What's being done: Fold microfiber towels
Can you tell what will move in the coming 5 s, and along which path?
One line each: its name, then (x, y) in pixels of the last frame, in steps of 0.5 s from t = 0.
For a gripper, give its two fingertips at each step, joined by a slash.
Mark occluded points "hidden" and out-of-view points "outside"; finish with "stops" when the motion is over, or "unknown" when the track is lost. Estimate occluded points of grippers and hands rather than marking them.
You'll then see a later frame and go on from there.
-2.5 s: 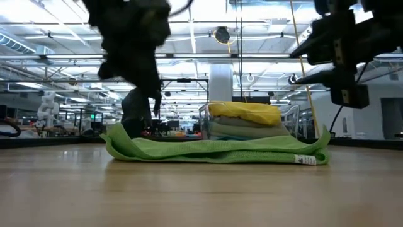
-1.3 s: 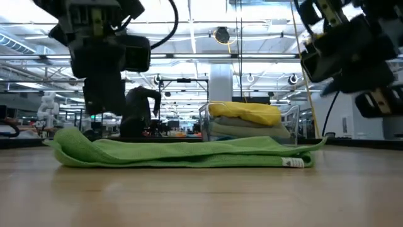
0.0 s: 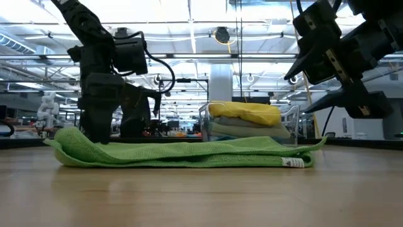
green microfiber towel: (184, 153) (177, 152) (170, 151) (154, 135) (153, 134) (153, 134) (155, 133) (156, 133) (156, 134) (157, 124) (161, 101)
robot's left gripper: (100, 152)/(104, 144) (102, 150)/(102, 148) (108, 118)/(108, 118) (127, 79)/(127, 78) (125, 73)/(125, 72) (127, 72)/(127, 71) (96, 79)/(99, 73) outside/(49, 127) (26, 168)/(80, 138) (67, 168)/(84, 154) (67, 53)/(68, 52)
robot's right gripper: (288, 78)/(307, 107) (266, 56)/(279, 84) (219, 16)/(223, 42) (184, 41)/(178, 66) (146, 60)/(141, 83) (142, 75)/(139, 84) (142, 83)/(142, 84) (144, 86)/(144, 86) (146, 90)/(146, 90) (146, 90)/(146, 90) (162, 43)/(162, 43)

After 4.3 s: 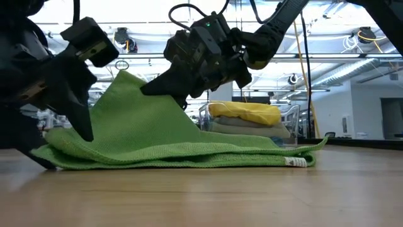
green microfiber towel: (156, 134) (159, 110) (161, 66) (151, 84) (179, 123) (189, 138) (195, 148) stops
clear plastic bin of folded towels: (249, 126) (249, 126) (249, 126) (249, 126) (249, 126) (249, 126) (249, 126) (248, 126) (213, 126) stops
yellow folded towel: (245, 112) (245, 112) (245, 112) (245, 112) (245, 112) (245, 112) (245, 112) (244, 112) (221, 114) (225, 113) (225, 113)
robot's left gripper: (51, 171)/(89, 144) (72, 123)/(73, 122) outside outside (101, 107)/(101, 106) (124, 122)/(124, 122) (135, 138)/(135, 137) (129, 145)/(129, 145) stops
robot's right gripper: (146, 90)/(146, 90) (152, 69)/(152, 69) outside outside (188, 83)/(188, 83) (204, 109)/(208, 113) (196, 86)/(202, 97) (176, 104)/(178, 112) (182, 125)/(184, 126) (173, 85)/(176, 91) (221, 75)/(216, 77)

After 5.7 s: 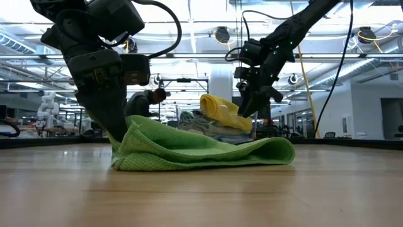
green microfiber towel: (195, 149) (195, 149) (195, 149) (192, 150) (175, 151) (176, 151) (204, 160) (209, 161) stops
clear plastic bin of folded towels: (216, 126) (233, 127) (247, 126) (253, 125) stops
yellow folded towel: (225, 113) (235, 115) (244, 117) (249, 117) stops
robot's left gripper: (128, 145)/(128, 144) (128, 144)/(128, 144) (130, 144)/(130, 144) (124, 146)/(124, 146) (96, 151)/(96, 150) (106, 150)/(105, 150) (110, 149)/(110, 149) (127, 129)/(126, 129) (120, 131)/(119, 131) (117, 134)/(117, 134) (118, 134)/(116, 134)
robot's right gripper: (244, 115)/(240, 113) (248, 119)/(247, 119) (249, 115)/(249, 115) (255, 113)/(254, 113) (253, 35)/(252, 48) (232, 123)/(232, 123) (257, 174)/(257, 174) (234, 66)/(245, 80) (192, 62)/(204, 87) (193, 111)/(203, 126) (185, 138)/(197, 150)

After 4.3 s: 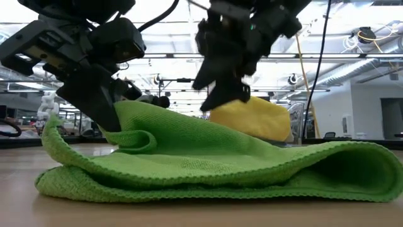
green microfiber towel: (208, 160) (208, 160) (208, 161) (210, 156) (203, 136) (181, 109) (170, 113) (176, 117) (178, 122) (179, 131) (180, 141)
robot's left gripper: (118, 133)/(117, 133) (117, 134)/(116, 134) (117, 135)/(116, 135) (116, 142)/(115, 142) (137, 105)/(137, 105) (118, 37)/(117, 36) (119, 63)/(118, 62) (122, 71)/(122, 71) (132, 101)/(131, 101) (113, 141)/(112, 140) (97, 137)/(89, 133)
robot's right gripper: (197, 88)/(205, 107) (183, 129)/(195, 141) (187, 141)/(196, 149) (197, 142)/(198, 142) (197, 68)/(197, 68) (211, 21)/(211, 22) (212, 49)/(212, 49) (224, 64)/(224, 64) (259, 80)/(259, 80) (265, 117)/(265, 117) (282, 97)/(273, 114)

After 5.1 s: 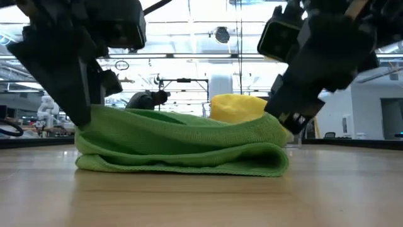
green microfiber towel: (181, 143) (184, 149) (185, 154) (179, 154) stops
robot's left gripper: (96, 135)/(85, 128) (144, 84)/(143, 70) (119, 177)/(117, 174) (176, 107)/(177, 104) (166, 158)/(167, 157) (160, 107)/(164, 99) (126, 121)/(142, 106) (127, 131)/(137, 114) (124, 123)/(135, 98) (159, 107)/(168, 76) (168, 124)/(178, 97)
robot's right gripper: (287, 82)/(275, 106) (243, 34)/(240, 53) (264, 156)/(264, 157) (228, 92)/(228, 92) (239, 152)/(239, 152) (251, 79)/(251, 83) (301, 65)/(307, 87) (279, 66)/(299, 99) (260, 39)/(283, 77) (240, 42)/(262, 74) (255, 42)/(279, 77)

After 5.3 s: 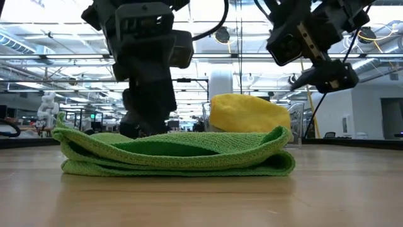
green microfiber towel: (176, 154) (176, 154) (176, 154) (179, 151) (185, 145) (187, 145) (189, 146) (194, 141) (209, 110) (224, 48) (228, 60)
robot's left gripper: (163, 135)/(171, 110) (176, 143)/(178, 127) (168, 165)/(164, 162) (176, 150)/(175, 150) (180, 130)/(179, 130) (183, 124)/(182, 124) (185, 124)/(183, 122) (167, 154)/(161, 150) (184, 70)/(184, 70) (205, 34)/(205, 34) (211, 49)/(211, 49)
robot's right gripper: (269, 48)/(294, 84) (277, 47)/(300, 85) (278, 70)/(299, 103) (267, 89)/(281, 119) (232, 103)/(233, 128) (225, 122)/(223, 146) (224, 136)/(224, 137) (226, 127)/(226, 127) (236, 72)/(236, 73) (239, 28)/(239, 28) (239, 38)/(239, 38)

